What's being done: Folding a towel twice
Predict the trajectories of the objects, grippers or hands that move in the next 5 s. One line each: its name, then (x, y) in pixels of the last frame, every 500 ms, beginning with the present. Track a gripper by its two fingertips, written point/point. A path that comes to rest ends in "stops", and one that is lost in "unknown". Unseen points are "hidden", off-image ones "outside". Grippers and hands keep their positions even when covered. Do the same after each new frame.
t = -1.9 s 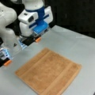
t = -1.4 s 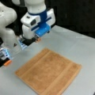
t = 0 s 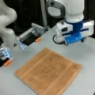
gripper: (67, 45)/(81, 42) (76, 51)/(90, 49) (76, 54)/(89, 53) (74, 60)/(87, 59) (75, 63)/(88, 62) (75, 64)/(87, 64) (73, 65)/(85, 64) (72, 65)/(84, 65) (72, 66)/(84, 66) (73, 67)/(85, 66) (76, 67)/(82, 67)

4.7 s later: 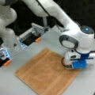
brown towel: (48, 72) (49, 72) (49, 72) (48, 72) (47, 71) (45, 70) (43, 69) (41, 68) (39, 67) (38, 66) (38, 65)
gripper: (74, 67)/(84, 66) (77, 67)/(80, 67) (78, 67)/(78, 67) (77, 65)/(77, 65) (70, 57)/(70, 57) (59, 53)/(59, 53) (54, 52)/(55, 52) (49, 48)/(50, 48) (46, 46)/(47, 46) (47, 46)/(47, 46) (45, 46)/(45, 46)

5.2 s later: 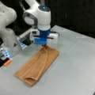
gripper: (43, 46)/(44, 46) (42, 45)/(42, 45) (42, 46)/(45, 46) (39, 46)/(48, 46) (36, 42)/(46, 43) (39, 43)/(50, 41) (48, 46)/(58, 43) (56, 48)/(67, 47) (54, 50)/(65, 50) (51, 52)/(61, 52) (51, 53)/(61, 53)

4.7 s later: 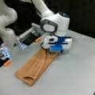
brown towel: (37, 65) (37, 65) (37, 65) (37, 65) (37, 65) (36, 66) (34, 67) (33, 69) (31, 71) (31, 72) (30, 73)
gripper: (51, 52)/(61, 52) (51, 53)/(61, 53) (52, 54)/(62, 53) (55, 54)/(58, 54) (56, 54)/(57, 54) (48, 48)/(49, 48) (43, 49)/(43, 48) (39, 50)/(40, 50) (35, 56)/(35, 55) (32, 65)/(32, 64) (30, 71)/(30, 70)

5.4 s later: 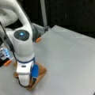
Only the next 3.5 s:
gripper: (29, 76)/(30, 76) (32, 80)/(32, 80) (32, 82)/(32, 80) (30, 87)/(33, 76) (29, 86)/(32, 74) (26, 82)/(30, 70) (24, 74)/(29, 63) (26, 61)/(33, 51)

